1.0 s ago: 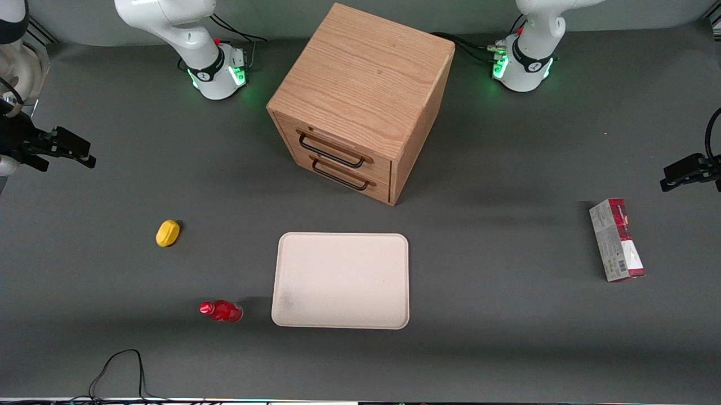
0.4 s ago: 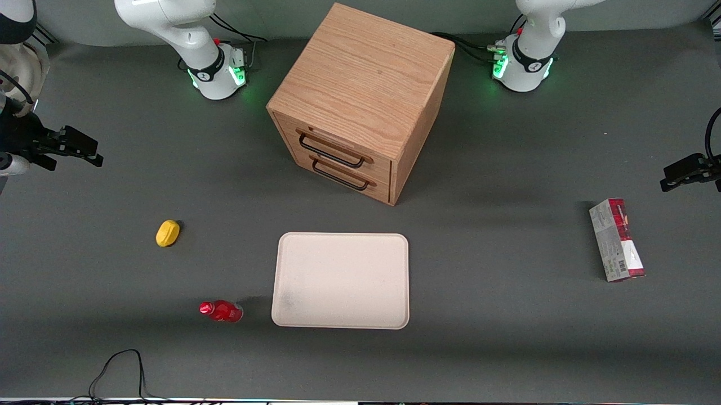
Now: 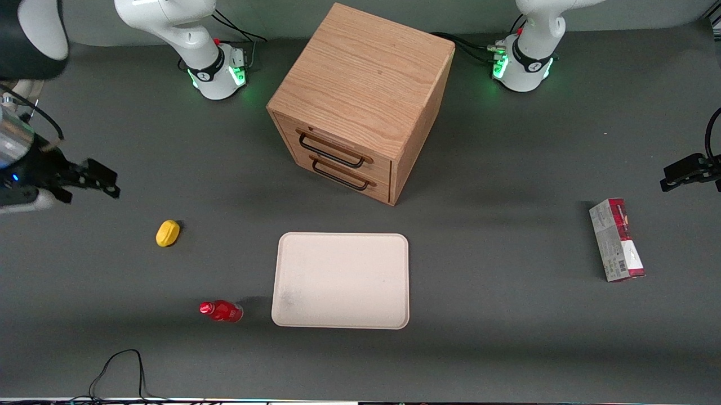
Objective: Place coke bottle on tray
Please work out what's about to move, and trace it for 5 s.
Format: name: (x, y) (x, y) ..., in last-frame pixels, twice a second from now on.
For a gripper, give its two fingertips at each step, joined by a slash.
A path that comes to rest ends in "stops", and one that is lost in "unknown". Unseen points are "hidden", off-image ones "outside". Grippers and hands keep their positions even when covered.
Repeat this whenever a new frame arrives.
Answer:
red coke bottle: (223, 311) (223, 311) (223, 311) (223, 311) (223, 311) (221, 312) (223, 303) (250, 279) (284, 297) stops
gripper: (73, 200)/(117, 195) (140, 277)/(180, 271) (183, 312)/(218, 306) (192, 312)/(226, 304) (200, 311)/(226, 304) (206, 310)/(218, 308) (180, 290)/(194, 291) (230, 268)/(244, 268) (267, 290)/(279, 290) (271, 290)/(283, 290) (262, 296)/(290, 294)

